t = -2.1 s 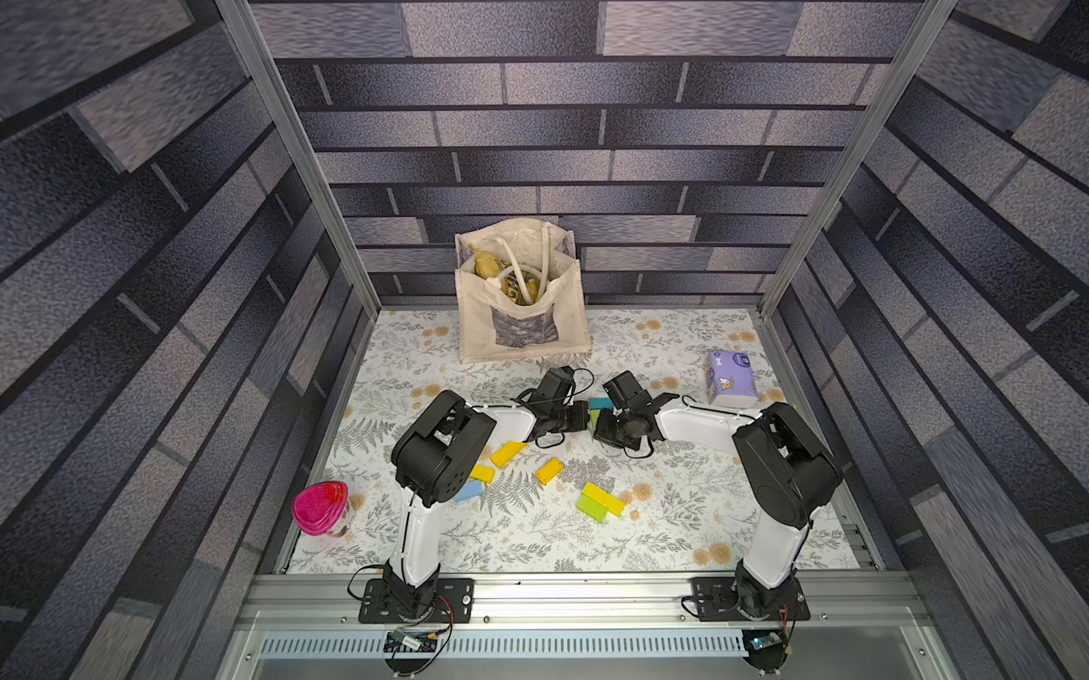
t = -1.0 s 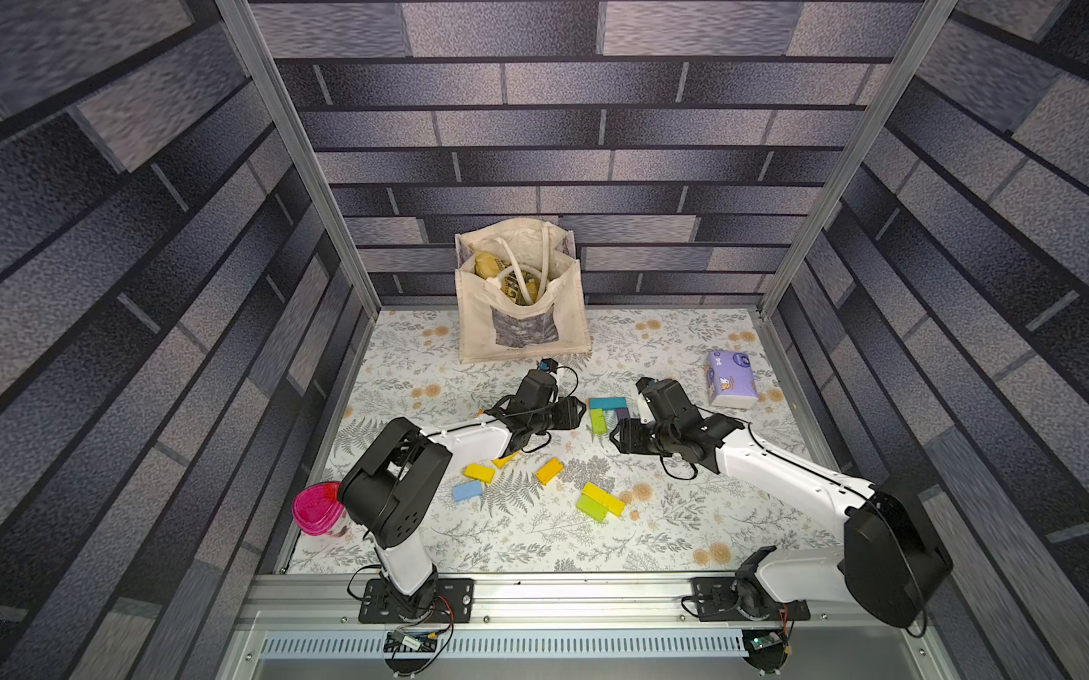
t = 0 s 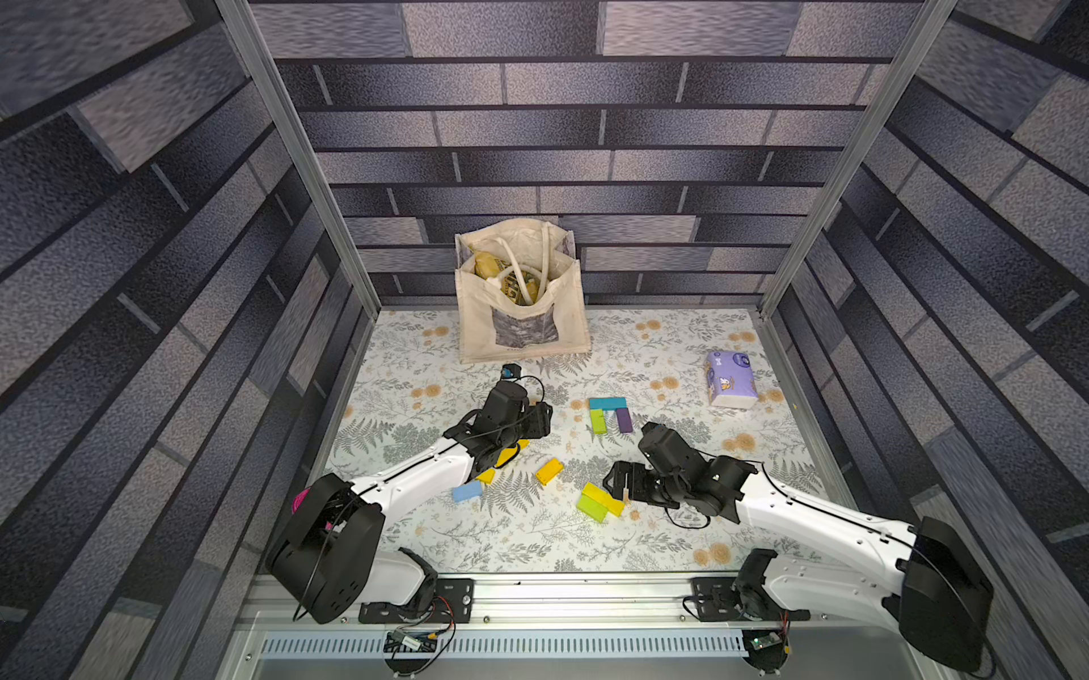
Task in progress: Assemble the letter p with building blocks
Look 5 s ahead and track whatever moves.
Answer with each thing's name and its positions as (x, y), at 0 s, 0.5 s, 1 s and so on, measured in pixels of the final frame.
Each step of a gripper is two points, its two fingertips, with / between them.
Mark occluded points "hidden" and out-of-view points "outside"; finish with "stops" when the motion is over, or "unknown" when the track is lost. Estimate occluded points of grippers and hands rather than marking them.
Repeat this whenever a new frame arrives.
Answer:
robot's left gripper: (526, 412)/(551, 410) (523, 415)/(548, 413) (519, 413)/(544, 410) (513, 415)/(538, 412) (503, 419)/(528, 416) (497, 423)/(523, 419) (499, 424)/(524, 421) (518, 418)/(543, 417) (538, 418)/(564, 419) (548, 416)/(573, 416) (551, 415)/(576, 415)
robot's right gripper: (604, 484)/(642, 490) (595, 483)/(632, 497) (595, 483)/(632, 501) (581, 487)/(618, 503) (572, 502)/(608, 520) (576, 508)/(608, 527) (576, 491)/(601, 504) (596, 449)/(624, 447) (604, 454)/(628, 443) stops

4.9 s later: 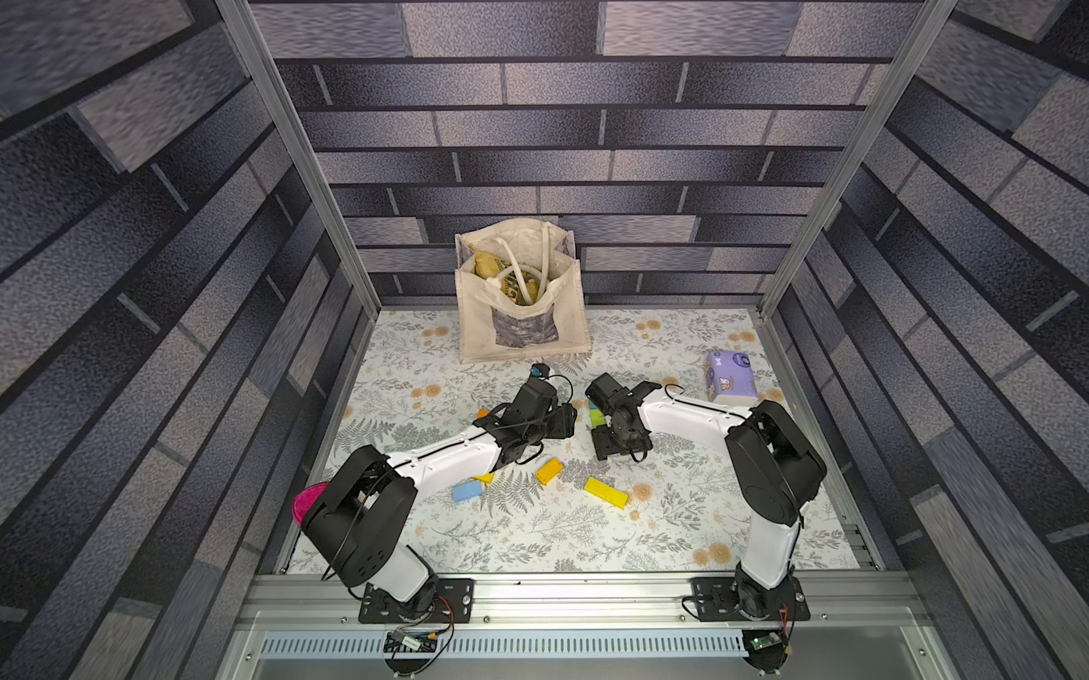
robot's left gripper: (551, 413)/(576, 413) (565, 420)/(581, 420) (591, 438)/(591, 438) (597, 448)/(597, 448) (603, 451)/(603, 452) (606, 450)/(606, 451) stops
robot's right gripper: (603, 452)/(632, 446) (611, 437)/(645, 437) (634, 446)/(635, 447) (636, 443)/(636, 443) (632, 442)/(632, 442) (633, 441)/(634, 441) (634, 441)/(635, 441) (634, 441)/(635, 441) (634, 440)/(635, 440) (634, 440)/(635, 440) (645, 445)/(645, 446)

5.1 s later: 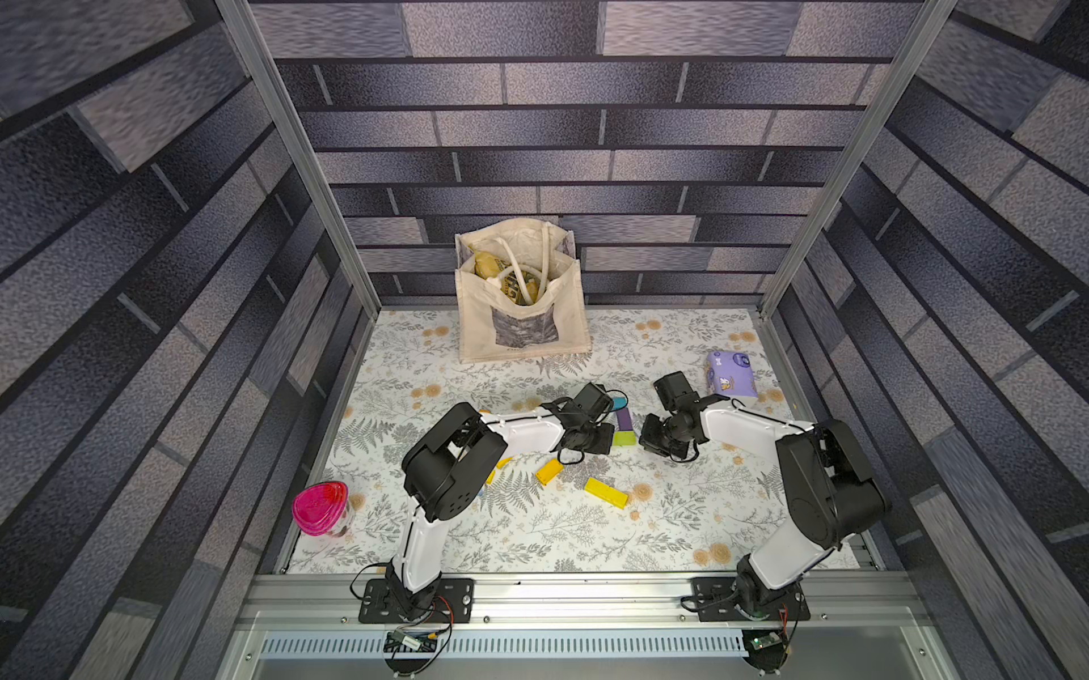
robot's left gripper: (604, 442)/(604, 442) (581, 423)/(581, 423) (573, 424)/(574, 424) (562, 429)/(572, 429) (548, 449)/(570, 453) (525, 445)/(549, 445) (508, 437)/(531, 433) (510, 438)/(532, 434) (516, 432)/(538, 428) (533, 424)/(554, 421) (543, 427)/(564, 424)
robot's right gripper: (647, 448)/(647, 448) (642, 454)/(642, 454) (636, 454)/(637, 454) (626, 465)/(643, 470) (620, 460)/(645, 461) (604, 496)/(628, 483) (597, 512)/(619, 494) (606, 503)/(616, 495) (584, 471)/(596, 466) (599, 481)/(612, 478) (601, 475)/(614, 473)

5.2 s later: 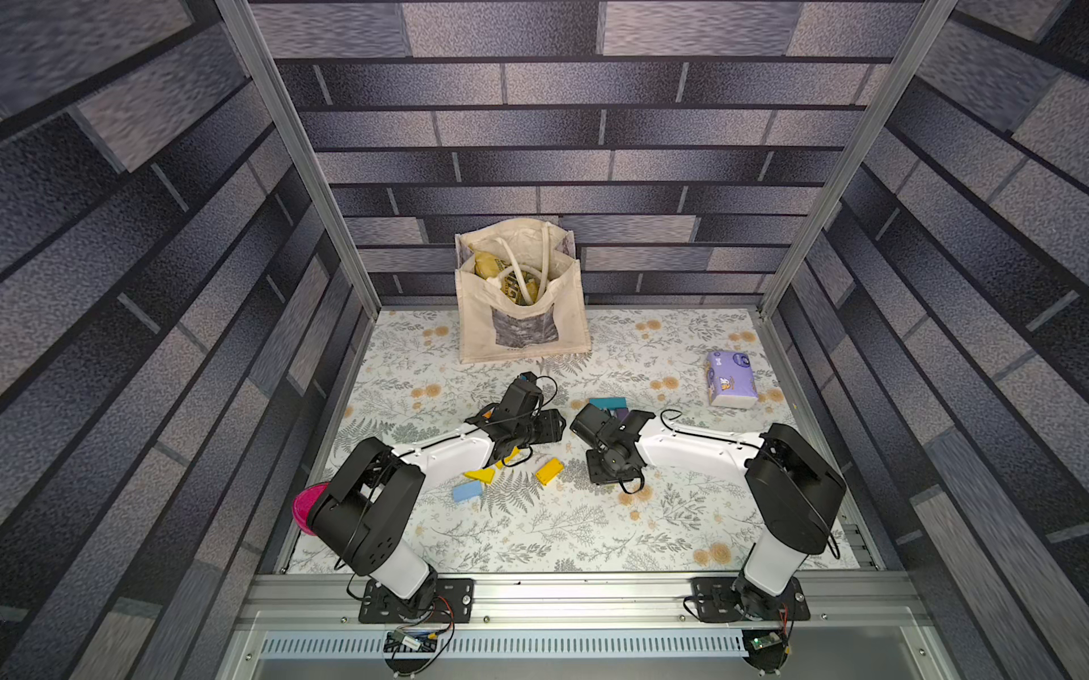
robot's left gripper: (544, 426)/(565, 423) (546, 427)/(566, 425) (578, 448)/(581, 448) (588, 461)/(588, 461) (589, 464)/(589, 464) (587, 458)/(587, 458) (590, 456)/(590, 456) stops
robot's right gripper: (599, 475)/(612, 474) (589, 474)/(619, 470) (616, 500)/(622, 500) (611, 495)/(612, 495) (603, 483)/(603, 483) stops

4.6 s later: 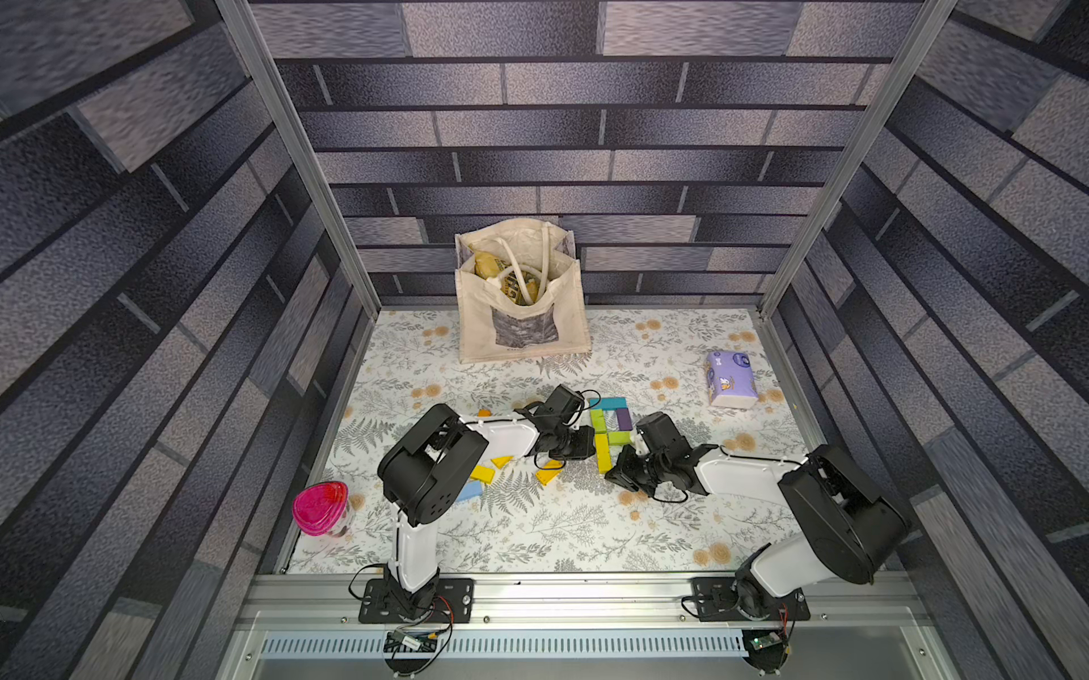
robot's left gripper: (594, 453)/(594, 453) (594, 452)/(595, 452) (594, 452)/(595, 452) (594, 452)/(594, 452) (592, 451)/(593, 451) (548, 410)/(574, 411) (473, 410)/(511, 400) (467, 421)/(502, 408) (465, 430)/(497, 418) (472, 433)/(498, 424) (481, 431)/(492, 427)
robot's right gripper: (607, 477)/(608, 477) (607, 476)/(608, 476) (607, 475)/(608, 476) (607, 475)/(608, 475) (611, 475)/(611, 475) (633, 405)/(655, 411) (599, 380)/(631, 382) (572, 402)/(600, 401) (567, 408)/(595, 406) (571, 416)/(599, 413) (574, 419)/(603, 416)

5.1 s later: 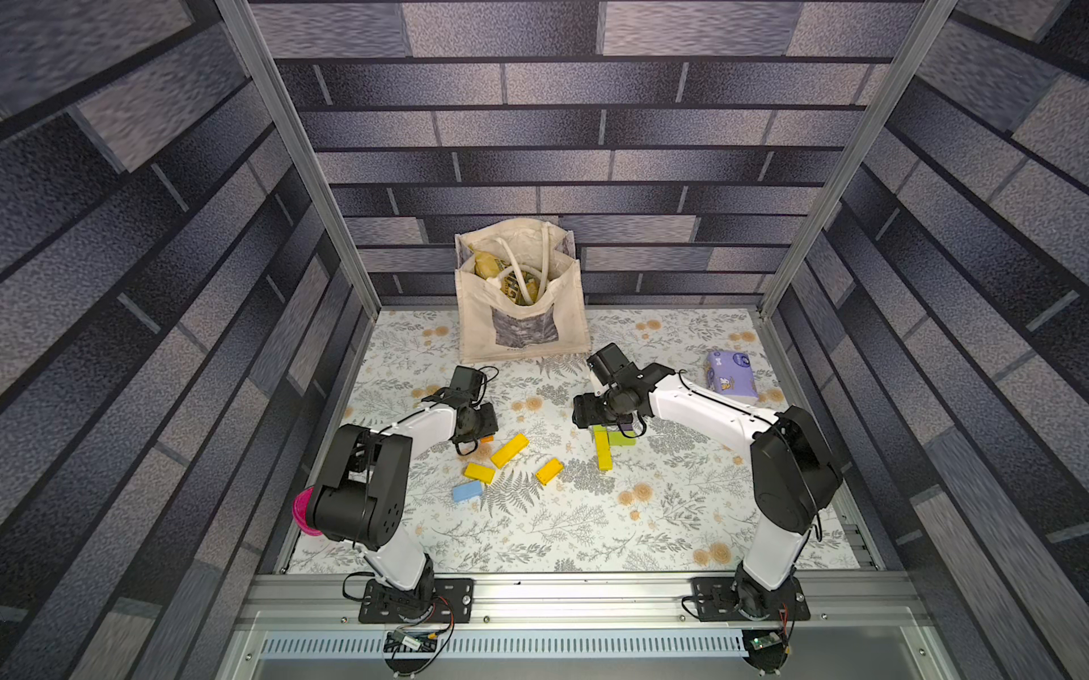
long orange block: (483, 427) (493, 418) (513, 408) (538, 410) stops
robot's left gripper: (482, 430)/(492, 427) (489, 423)/(501, 422) (507, 409)/(518, 410) (534, 410)/(543, 416) (536, 411)/(551, 423) (517, 407)/(544, 419) (527, 428)/(533, 428) (534, 427)/(534, 427) (533, 429)/(533, 429) (530, 426)/(530, 426) (525, 422)/(525, 422)
robot's right gripper: (574, 419)/(603, 416) (575, 416)/(604, 414) (580, 412)/(609, 410) (585, 408)/(614, 409) (592, 407)/(621, 410) (584, 402)/(608, 405) (574, 402)/(575, 402) (566, 404)/(567, 404) (563, 400)/(563, 400) (558, 398)/(558, 398) (561, 406)/(561, 406)

